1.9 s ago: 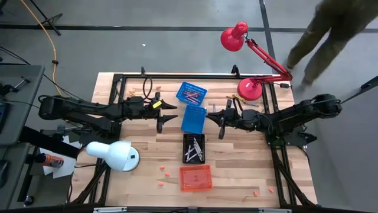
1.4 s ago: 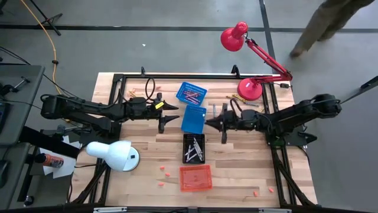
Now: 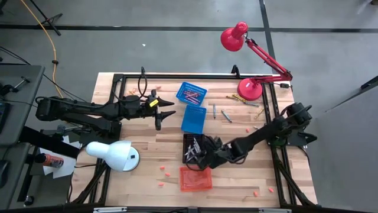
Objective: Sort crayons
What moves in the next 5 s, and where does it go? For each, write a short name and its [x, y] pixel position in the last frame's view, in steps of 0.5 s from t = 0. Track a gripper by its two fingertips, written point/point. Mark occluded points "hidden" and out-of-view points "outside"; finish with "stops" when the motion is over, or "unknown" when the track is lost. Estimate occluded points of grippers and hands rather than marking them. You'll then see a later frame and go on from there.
gray crayon: [259, 130] [259, 130] [259, 130] [259, 130] [259, 130] [259, 130] [259, 130] [259, 131] [244, 125] [206, 127] [198, 122]
robot's left gripper: [175, 104]/[176, 111] [172, 82]/[175, 90] [174, 86]/[175, 91] [177, 98]/[176, 102] [176, 94]/[177, 97] [176, 94]/[177, 97] [177, 95]/[177, 98] [175, 90]/[174, 93] [170, 81]/[169, 84] [173, 91]/[173, 95] [174, 108]/[174, 116]
robot's right gripper: [195, 153]/[200, 148] [211, 106]/[215, 99] [209, 119]/[211, 115] [238, 137]/[242, 132] [257, 134]/[261, 128] [258, 129]/[260, 125] [257, 132]/[259, 127] [257, 130]/[257, 130] [241, 123]/[241, 123] [205, 124]/[205, 124] [201, 118]/[201, 118]

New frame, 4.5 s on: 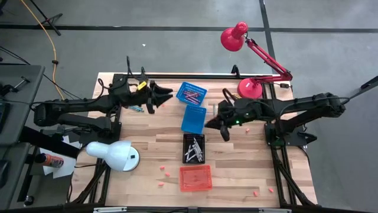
gray crayon: [206, 127] [198, 122] [191, 150] [191, 152] stops
blue crayon: hidden hidden [226, 117] [226, 117] [226, 117] hidden [226, 117] [226, 117] [226, 118] [224, 119] [216, 120]
robot's left gripper: [173, 91]/[173, 95] [174, 108]/[174, 116] [173, 103]/[174, 110] [173, 103]/[174, 110] [173, 102]/[174, 110] [169, 98]/[171, 105] [177, 103]/[179, 107] [175, 97]/[178, 101] [174, 97]/[176, 102] [170, 94]/[172, 98] [173, 92]/[174, 97]
robot's right gripper: [205, 124]/[205, 124] [201, 118]/[201, 118] [195, 151]/[195, 151] [191, 150]/[191, 150] [193, 149]/[194, 148] [205, 136]/[210, 131] [226, 115]/[232, 110] [224, 117]/[229, 112] [225, 119]/[228, 117] [226, 118]/[226, 118] [208, 112]/[208, 112]

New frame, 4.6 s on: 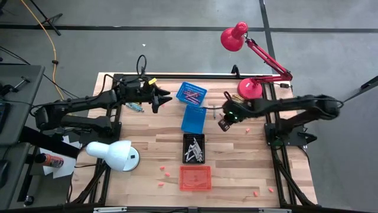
blue crayon: [224, 120] [214, 120] [203, 120] [193, 120] [190, 125] stops
robot's left gripper: [170, 94]/[172, 98] [173, 92]/[175, 97] [173, 91]/[175, 96] [173, 90]/[174, 95] [173, 90]/[174, 95] [150, 102]/[153, 107] [141, 105]/[141, 111] [144, 107]/[142, 112] [139, 111]/[138, 115] [141, 109]/[140, 113] [147, 114]/[147, 114]
robot's right gripper: [223, 119]/[224, 119] [207, 110]/[207, 110] [204, 112]/[204, 112] [193, 118]/[193, 118] [192, 117]/[196, 116] [222, 99]/[229, 96] [219, 105]/[226, 102] stops

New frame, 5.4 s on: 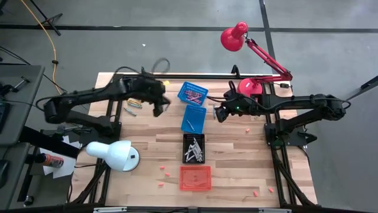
blue crayon: [166, 107] [183, 103] [193, 110] [194, 117] [194, 120] stops
blue crayon: [130, 112] [130, 112] [130, 112] [130, 112] [130, 112] [130, 112] [130, 112] [130, 112] [130, 112] hidden [184, 105]
robot's left gripper: [169, 102]/[169, 102] [182, 98]/[182, 98] [193, 104]/[193, 104] [193, 112]/[193, 112] [190, 106]/[194, 109] [144, 102]/[148, 107] [131, 108]/[133, 114] [133, 110]/[132, 116] [131, 112]/[130, 115] [149, 112]/[149, 112] [179, 94]/[179, 94]
robot's right gripper: [215, 109]/[221, 105] [204, 114]/[207, 107] [211, 110]/[213, 104] [216, 105]/[220, 99] [217, 106]/[220, 100] [217, 107]/[220, 101] [217, 106]/[220, 100] [217, 105]/[221, 99] [217, 104]/[221, 99] [217, 105]/[221, 99] [216, 108]/[218, 102]

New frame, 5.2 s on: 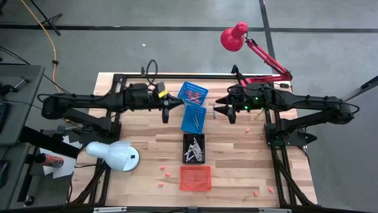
blue crayon: [184, 105] [189, 106] [193, 114] [197, 120] [201, 121] stops
blue crayon: [214, 111] [214, 111] [214, 111] [214, 111] [214, 111] hidden hidden hidden [229, 115] [223, 119] [207, 109]
robot's left gripper: [183, 100]/[183, 100] [187, 102]/[187, 102] [194, 116]/[194, 116] [193, 116]/[196, 117] [183, 84]/[185, 89] [163, 75]/[164, 82] [152, 69]/[154, 76] [153, 70]/[154, 77] [151, 66]/[152, 72] [153, 68]/[155, 75] [165, 88]/[166, 93]
robot's right gripper: [214, 108]/[216, 102] [214, 108]/[216, 102] [214, 106]/[216, 99] [214, 106]/[216, 100] [218, 109]/[223, 106] [215, 114]/[222, 113] [215, 112]/[222, 112] [217, 113]/[222, 111] [228, 115]/[228, 115] [224, 122]/[224, 121] [206, 109]/[206, 109]

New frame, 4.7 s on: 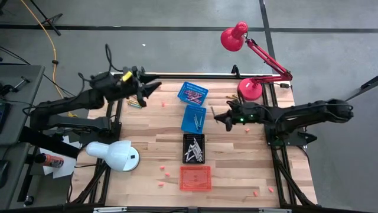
blue crayon: [214, 115] [201, 105] [199, 110] [197, 115] [196, 120] [196, 121] [197, 122] stops
robot's left gripper: [159, 75]/[161, 82] [167, 93]/[169, 98] [167, 93]/[169, 98] [167, 93]/[169, 98] [167, 93]/[169, 98] [167, 93]/[169, 98] [167, 93]/[169, 98] [167, 93]/[168, 99] [168, 94]/[168, 100] [167, 94]/[168, 99] [144, 100]/[148, 105]
robot's right gripper: [215, 117]/[215, 117] [202, 107]/[202, 107] [199, 111]/[199, 111] [197, 120]/[197, 120] [200, 123]/[200, 123] [200, 123]/[200, 123] [197, 122]/[200, 123] [204, 111]/[207, 110] [215, 104]/[217, 101] [210, 101]/[211, 96] [209, 97]/[211, 92]

